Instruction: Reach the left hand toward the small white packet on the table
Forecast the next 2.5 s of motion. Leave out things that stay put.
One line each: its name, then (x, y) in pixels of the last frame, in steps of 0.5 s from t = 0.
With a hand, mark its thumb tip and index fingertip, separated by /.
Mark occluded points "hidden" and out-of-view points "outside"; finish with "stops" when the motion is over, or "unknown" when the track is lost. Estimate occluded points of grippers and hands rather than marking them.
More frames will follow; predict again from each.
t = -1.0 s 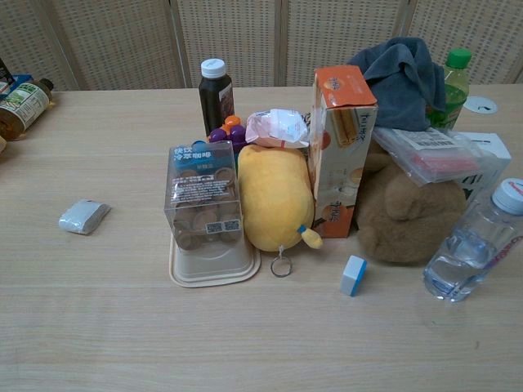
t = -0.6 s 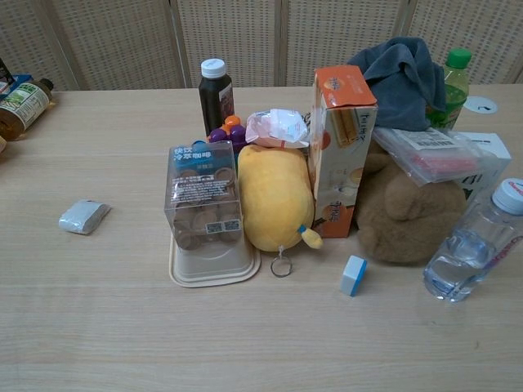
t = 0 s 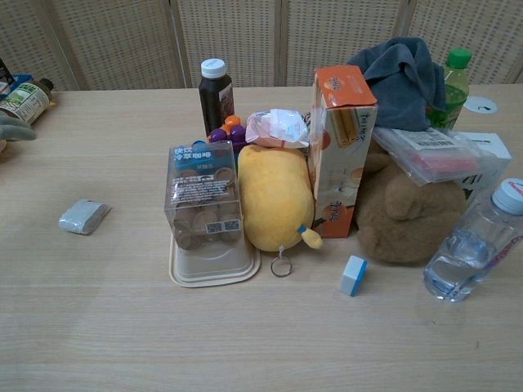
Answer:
small white packet: (83, 216) (83, 216) (83, 216) (85, 216) (85, 204) (82, 188)
robot hand: (0, 192)/(36, 136) (30, 230)/(115, 180) (53, 228)/(138, 191) (56, 227)/(128, 198) (61, 215)/(113, 194) (59, 200)/(107, 179)

